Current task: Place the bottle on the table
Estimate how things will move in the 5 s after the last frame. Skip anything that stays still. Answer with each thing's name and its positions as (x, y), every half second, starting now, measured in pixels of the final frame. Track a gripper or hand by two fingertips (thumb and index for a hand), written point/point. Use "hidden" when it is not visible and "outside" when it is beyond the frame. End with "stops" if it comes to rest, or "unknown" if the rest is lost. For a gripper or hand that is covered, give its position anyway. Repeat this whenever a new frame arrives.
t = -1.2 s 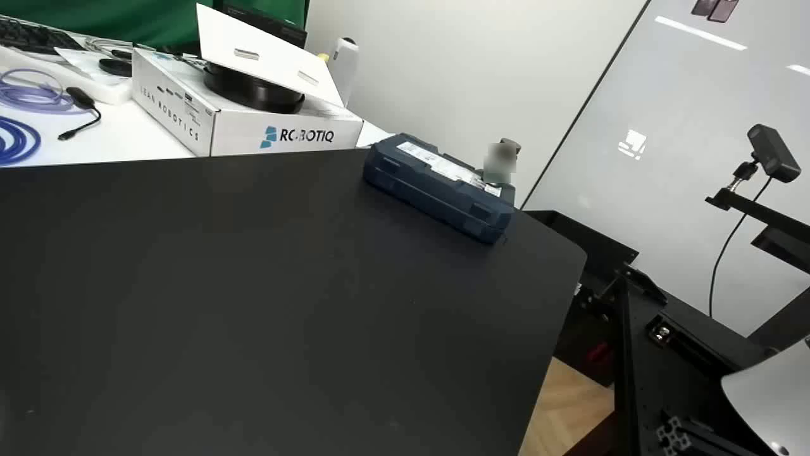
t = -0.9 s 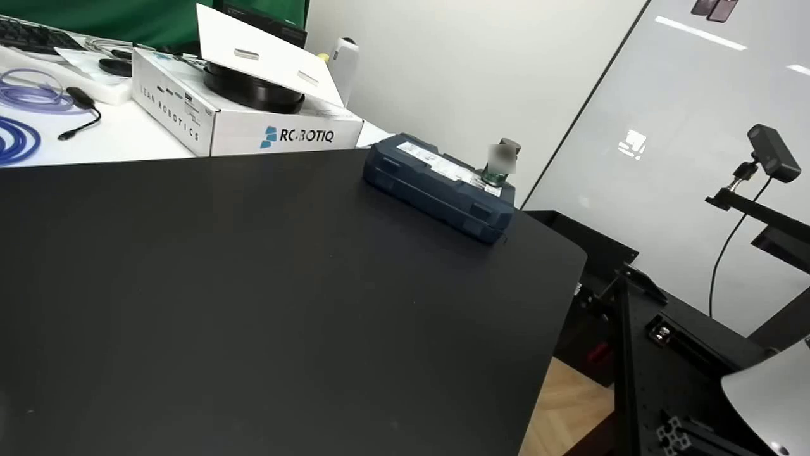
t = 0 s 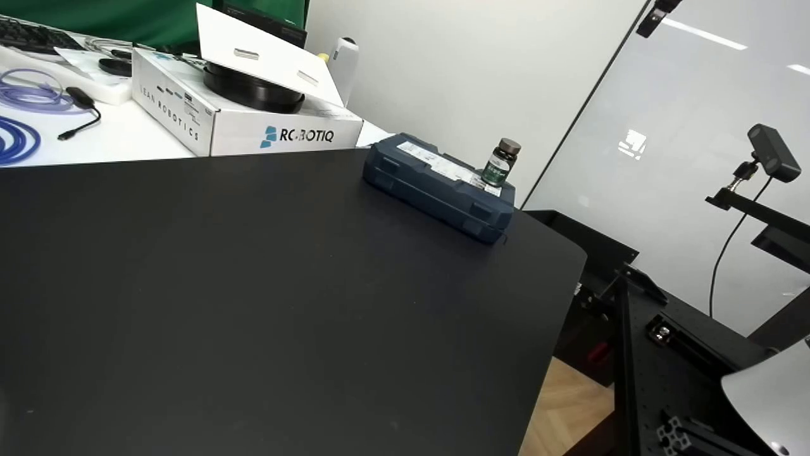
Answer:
human hand: outside (805, 224)/(780, 241) (790, 241)/(770, 255) (785, 259)/(769, 269) (783, 270)/(772, 281) (772, 271)/(762, 283) (762, 272)/(753, 283) (757, 270)/(749, 281) (754, 274)/(746, 283) (752, 277)/(744, 286) (789, 273)/(779, 280)
gripper: (641, 29)/(639, 35) (605, 75)/(591, 72) (564, 74)/(547, 69) (523, 79)/(505, 75) (513, 106)/(494, 104) (518, 126)/(499, 125) (525, 139)/(505, 138) (529, 143)/(510, 142) (527, 143)/(507, 143) (520, 148)/(505, 148) (516, 148)/(504, 148)

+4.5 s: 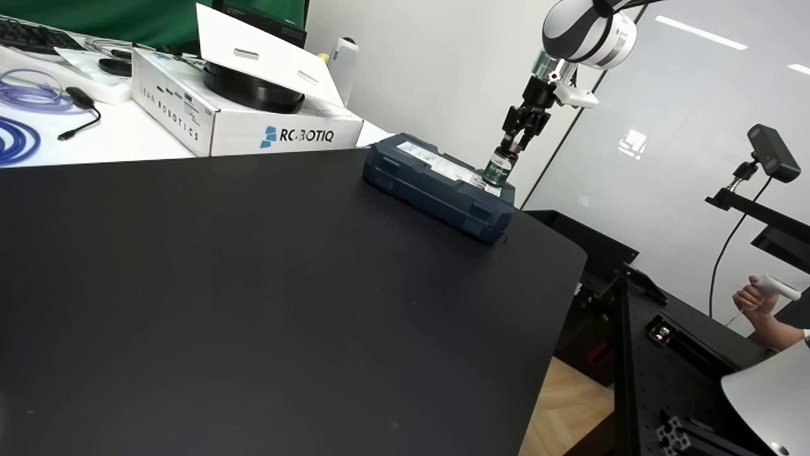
green bottle with white label: (501, 163) (498, 158) (496, 122) (450, 77) (423, 92) (428, 149) (456, 208) (462, 231) (462, 245) (462, 257) (461, 262)
human hand: (752, 277)/(744, 286) (792, 273)/(781, 280) outside outside outside outside outside outside outside outside outside
gripper: (520, 148)/(505, 148) (516, 147)/(503, 147) (515, 107)/(503, 107) (476, 53)/(465, 56) (421, 34)/(415, 43) (443, 116)/(448, 133) (471, 178)/(478, 199) (470, 201)/(476, 221) (469, 221)/(475, 241) (470, 223)/(476, 244) (481, 196)/(488, 224)

